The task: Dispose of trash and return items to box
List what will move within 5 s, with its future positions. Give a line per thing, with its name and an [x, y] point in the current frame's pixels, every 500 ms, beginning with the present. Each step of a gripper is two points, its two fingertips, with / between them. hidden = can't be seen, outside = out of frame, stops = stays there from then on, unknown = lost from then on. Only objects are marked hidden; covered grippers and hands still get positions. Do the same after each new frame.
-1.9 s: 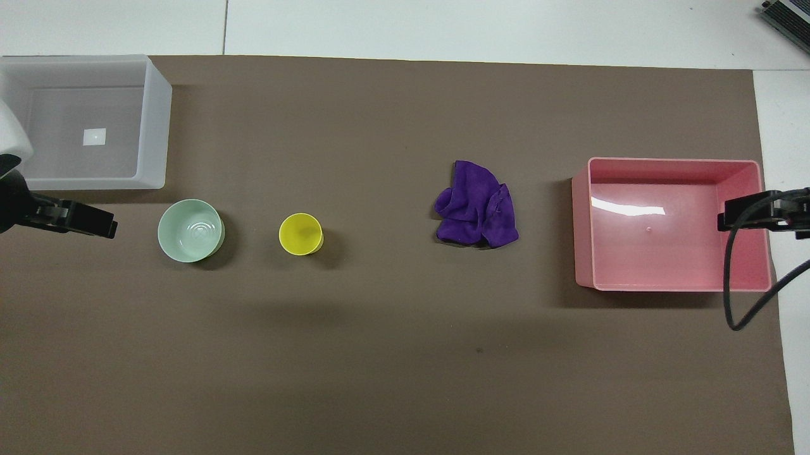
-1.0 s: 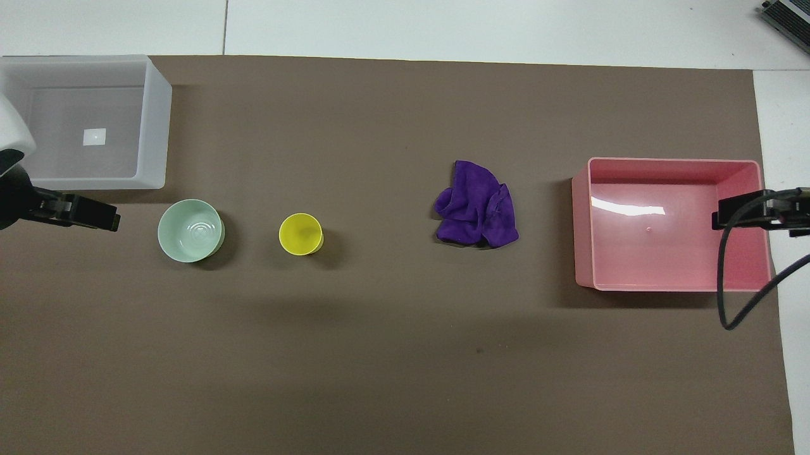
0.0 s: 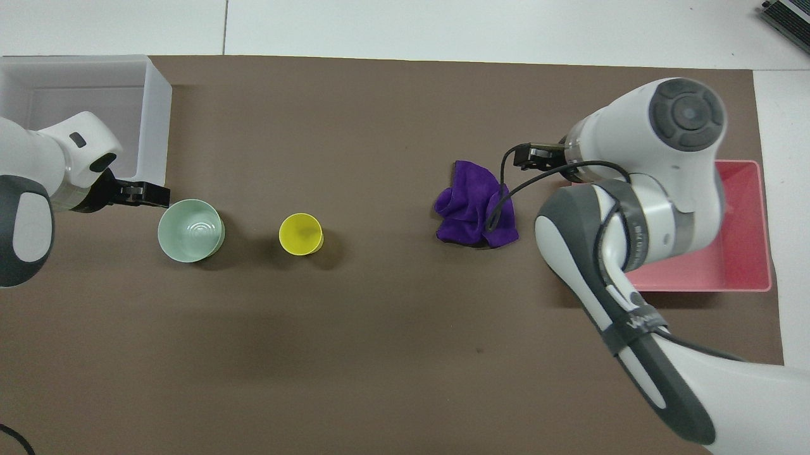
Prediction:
pale green bowl: [191, 230] [191, 230] [191, 230] [196, 224] [164, 178] [115, 129] [74, 99] [76, 103] [90, 118] [96, 132] [94, 134]
purple cloth: [476, 207] [476, 207] [476, 207] [476, 207] [475, 207] [483, 200] [507, 182] [576, 176] [662, 180] [689, 207] [665, 227]
robot's left gripper: [164, 200]/[112, 197] [183, 217]/[137, 218] [186, 218]/[148, 223] [171, 226]/[170, 226] [136, 184]/[135, 184] [86, 130]/[85, 130] [47, 104]/[46, 104] [36, 102]/[35, 103] [59, 120]/[58, 120] [64, 134]/[61, 134] [70, 118]/[26, 120]
robot's right gripper: [575, 172]/[525, 165] [513, 184]/[468, 176] [506, 197]/[463, 190] [497, 205]/[455, 199] [489, 205]/[461, 202] [486, 200]/[482, 200] [513, 181]/[509, 180] [562, 176]/[557, 175] [669, 174]/[665, 174] [704, 203]/[700, 202] [675, 224]/[671, 224]

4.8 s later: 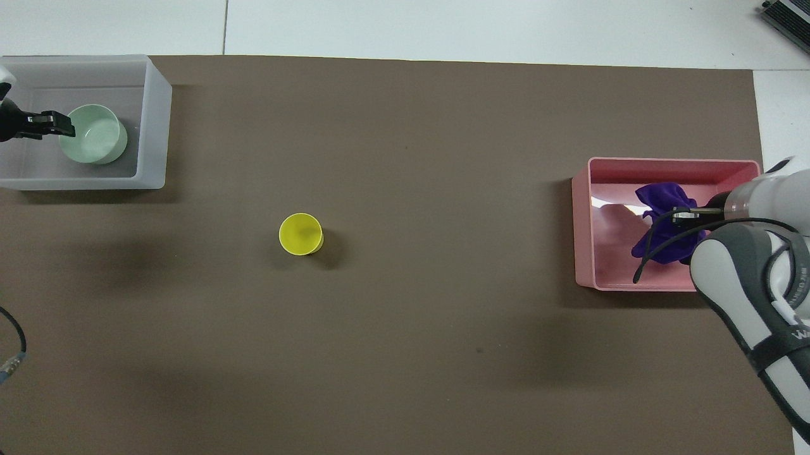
yellow cup: [301, 234] [301, 234] [301, 234] [301, 234] [301, 234] [301, 234] [300, 236] [276, 220] [218, 185] [136, 137] [90, 121]
purple cloth: [670, 225] [657, 230] stops
robot's left gripper: [68, 130]/[39, 132] [108, 110]/[54, 105] [199, 158]/[147, 150] [257, 181]/[209, 171] [290, 219]/[243, 209] [296, 234]/[253, 227] [288, 237]/[284, 237] [267, 225]/[266, 225] [206, 187]/[204, 187] [117, 136]/[115, 136] [57, 122]/[55, 122]
robot's right gripper: [680, 222]/[676, 222] [673, 226]/[658, 225] [699, 215]/[649, 209] [684, 205]/[632, 194] [722, 200]/[660, 184] [774, 216]/[702, 197] [770, 224]/[698, 209] [773, 224]/[701, 215] [768, 231]/[697, 220] stops

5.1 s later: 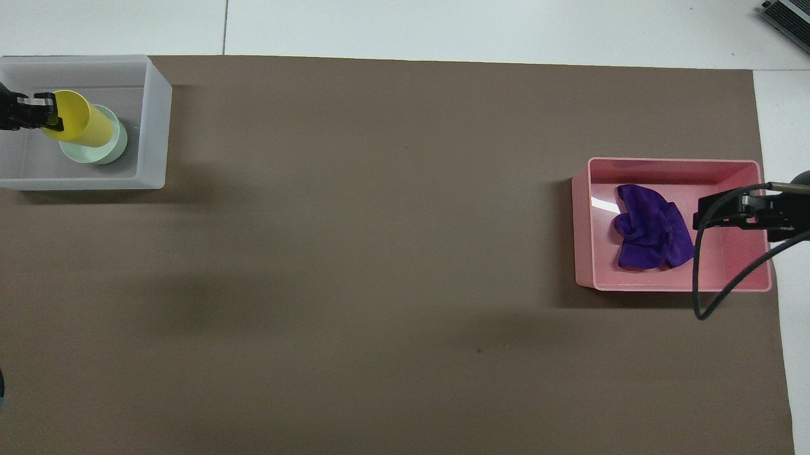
yellow cup: [78, 119] [73, 119] [79, 121] [87, 129] stops
robot's left gripper: [56, 123]/[54, 123] [50, 123]/[48, 123] [59, 124]/[57, 125] [67, 132]/[66, 132] [79, 125]/[44, 132] [113, 117]/[59, 117] [125, 153]/[65, 146] [114, 188]/[51, 180] [112, 192]/[48, 184] [123, 208]/[57, 196] unknown

